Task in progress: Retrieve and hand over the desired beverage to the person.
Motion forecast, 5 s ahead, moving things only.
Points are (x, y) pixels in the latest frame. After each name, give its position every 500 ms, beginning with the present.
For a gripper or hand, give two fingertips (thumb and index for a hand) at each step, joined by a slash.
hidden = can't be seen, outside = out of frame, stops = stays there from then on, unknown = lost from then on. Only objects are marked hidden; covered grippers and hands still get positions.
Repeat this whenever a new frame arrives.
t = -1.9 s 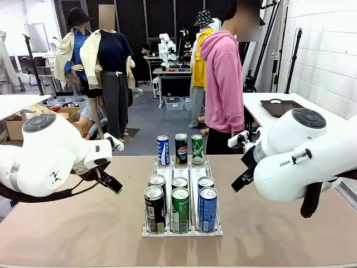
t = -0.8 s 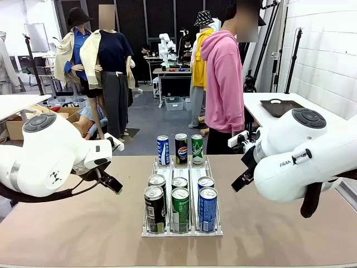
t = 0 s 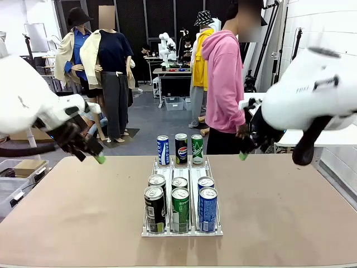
dark brown tray: hidden (284, 108) (287, 109) (280, 95) (258, 89) (216, 100) (193, 110) (182, 122) (181, 124) stops
hand on the left: (247, 134)/(244, 140) outside (294, 108)/(300, 115) (282, 92)/(286, 100) (240, 84)/(244, 95) (189, 92)/(188, 106) (163, 100)/(158, 111) (153, 114)/(149, 124) (150, 118)/(146, 126) (146, 121)/(144, 128) (145, 123)/(144, 129)
hand on the right: outside (259, 85)/(265, 89) outside (273, 80)/(274, 86) (268, 74)/(271, 83) (242, 84)/(245, 95) (220, 95)/(226, 108) (210, 107)/(215, 122) (210, 110)/(214, 124) (210, 112)/(213, 126) (210, 114)/(214, 128)
robot's left gripper: (104, 163)/(85, 161) (76, 136)/(64, 144) (51, 136)/(44, 148) (22, 127)/(18, 143) (8, 132)/(6, 148) (7, 135)/(5, 151) stops
robot's right gripper: (261, 152)/(241, 159) (275, 134)/(258, 127) (318, 128)/(317, 112) (343, 138)/(348, 121) (352, 141)/outside stops

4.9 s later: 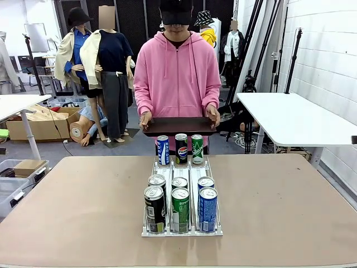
green soda can: (197, 149) (197, 149) (197, 149) (199, 145) (198, 121) (198, 108) (198, 110) (199, 111) (199, 115) (199, 128) (198, 137)
hand on the right: (212, 113)/(214, 127) (201, 118)/(214, 128) (194, 139)/(204, 151) (195, 135)/(205, 146) (199, 115)/(204, 122) (202, 103)/(204, 108) (202, 103)/(204, 109) (199, 105)/(204, 110) (192, 111)/(204, 114) (192, 125)/(206, 127) (193, 130)/(207, 136)

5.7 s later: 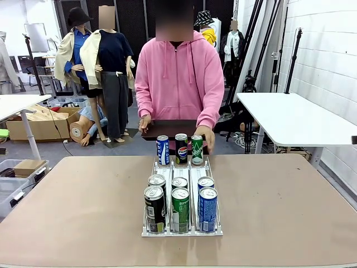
hand on the right: (194, 138)/(209, 149) (201, 133)/(210, 142) (209, 128)/(210, 136) (214, 126)/(211, 132) (216, 124)/(213, 131) stops
robot's left gripper: (7, 135)/(5, 151) (8, 135)/(6, 151) (17, 126)/(16, 144) (37, 130)/(34, 145) (74, 133)/(64, 142) (116, 153)/(99, 153) (146, 161)/(125, 157) (166, 173)/(144, 165) (182, 178)/(159, 169) (190, 190)/(167, 179) (191, 196)/(167, 183)

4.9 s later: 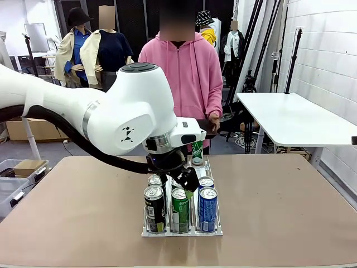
robot's left gripper: (190, 196)/(167, 182) (193, 199)/(170, 186) (192, 201)/(169, 188) (193, 204)/(170, 192) (194, 204)/(171, 192) (193, 205)/(169, 194) (193, 205)/(170, 194) (192, 206)/(173, 198) stops

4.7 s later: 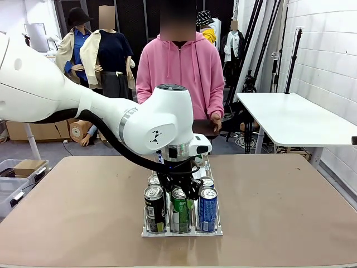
green soda can: (180, 210) (180, 210) (172, 191) (163, 172) (151, 153) (137, 147) (123, 140) (115, 134) stops
robot's left gripper: (190, 206)/(175, 200) (190, 206)/(175, 200) (185, 191)/(170, 186) (174, 171)/(158, 166) (161, 146)/(143, 142) (146, 133)/(129, 130) (132, 133)/(115, 130) (122, 126)/(105, 123) stops

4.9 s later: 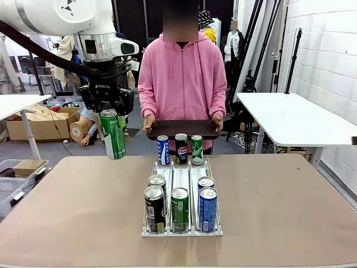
dark brown tray: (184, 130) (186, 114) (180, 125) (179, 144) (180, 151) stops
green soda can: (113, 134) (113, 134) (113, 134) (113, 134) (120, 134) (137, 132) (153, 133) (156, 135) (156, 137) stops
hand on the left: (148, 127)/(147, 133) (150, 106)/(146, 116) (138, 115)/(134, 128) (131, 134)/(127, 147) (128, 140)/(124, 155) (129, 141)/(124, 156) stops
hand on the right: (220, 125)/(217, 132) (221, 108)/(224, 116) (224, 113)/(227, 125) (229, 129)/(232, 146) (231, 133)/(235, 152) (231, 134)/(234, 152) (231, 135)/(235, 153) stops
robot's left gripper: (122, 127)/(105, 124) (122, 127)/(105, 124) (122, 127)/(105, 124) (122, 127)/(105, 124) (127, 127)/(111, 124) (148, 123)/(133, 121) (161, 126)/(147, 125) (163, 128)/(149, 126) (164, 131)/(150, 129) stops

